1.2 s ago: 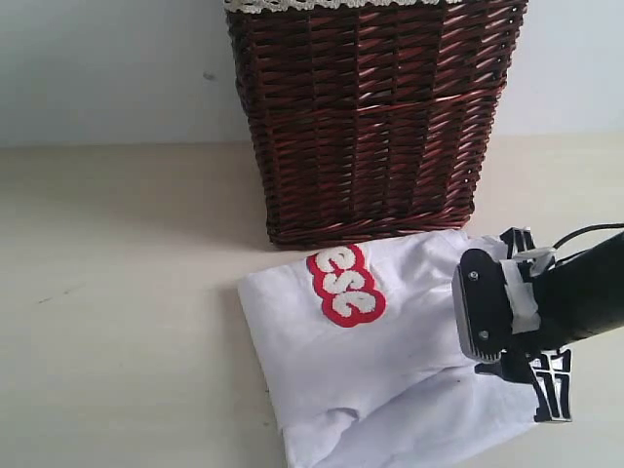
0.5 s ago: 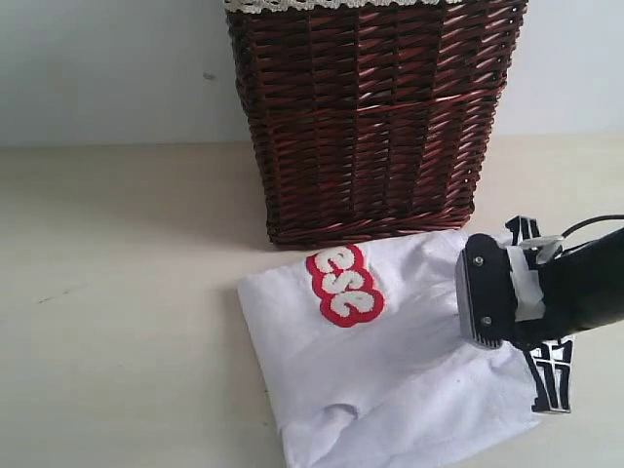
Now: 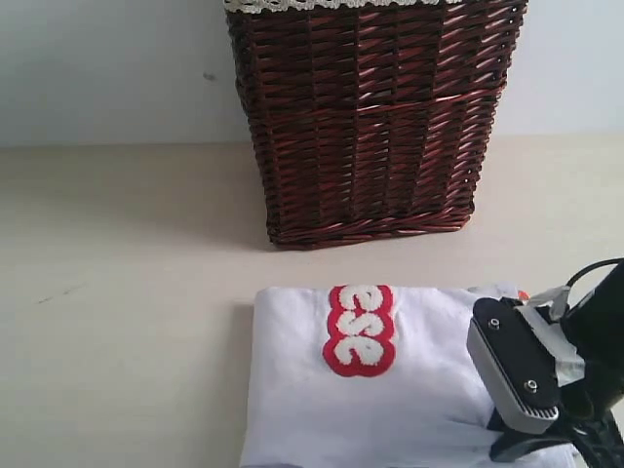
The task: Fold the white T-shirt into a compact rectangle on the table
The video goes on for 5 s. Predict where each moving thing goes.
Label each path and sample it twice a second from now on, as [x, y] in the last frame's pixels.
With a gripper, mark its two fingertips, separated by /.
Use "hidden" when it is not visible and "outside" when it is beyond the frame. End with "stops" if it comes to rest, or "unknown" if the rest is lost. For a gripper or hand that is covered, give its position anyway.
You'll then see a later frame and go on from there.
white T-shirt with red lettering: [408, 384] [420, 406] [426, 406] [427, 406] [429, 406] [431, 406] [419, 394] [408, 382] stops
robot's right gripper: [496, 432]/[492, 424] outside/[490, 435] [518, 404]/[512, 387] [594, 440]/[594, 439] [573, 405]/[573, 404] [451, 388]/[451, 388] [418, 329]/[418, 329] outside outside outside outside

